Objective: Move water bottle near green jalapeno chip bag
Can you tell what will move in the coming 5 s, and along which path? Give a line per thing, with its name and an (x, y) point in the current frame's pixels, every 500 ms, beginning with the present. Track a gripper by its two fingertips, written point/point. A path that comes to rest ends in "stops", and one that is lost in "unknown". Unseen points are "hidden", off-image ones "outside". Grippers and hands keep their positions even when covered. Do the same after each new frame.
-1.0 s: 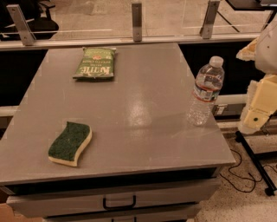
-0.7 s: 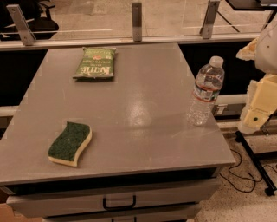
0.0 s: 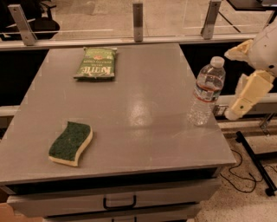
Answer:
clear plastic water bottle: (206, 93) (206, 93) (205, 88) (203, 81) (194, 76) (182, 72) (169, 68) (143, 52) (127, 45) (124, 46) (124, 48)
robot gripper with yellow fingers: (229, 115)/(226, 54) (220, 115)/(217, 62) (210, 105)/(212, 64) (200, 89)/(209, 64) (189, 81)/(199, 60) (176, 76)/(186, 56) (164, 72)/(173, 52) (138, 57)/(148, 38) (122, 50)/(131, 31) (119, 51)/(127, 32) (118, 54)/(126, 34)

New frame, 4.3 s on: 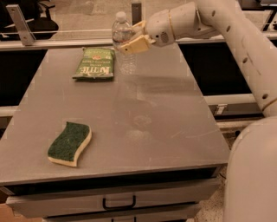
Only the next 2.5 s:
clear plastic water bottle: (124, 45) (124, 47) (124, 50) (124, 52) stops
robot gripper with yellow fingers: (119, 49)/(128, 32) (118, 53)/(126, 33) (117, 56)/(125, 35) (121, 58)/(130, 33) (138, 57)/(149, 26) (154, 55)/(168, 18)

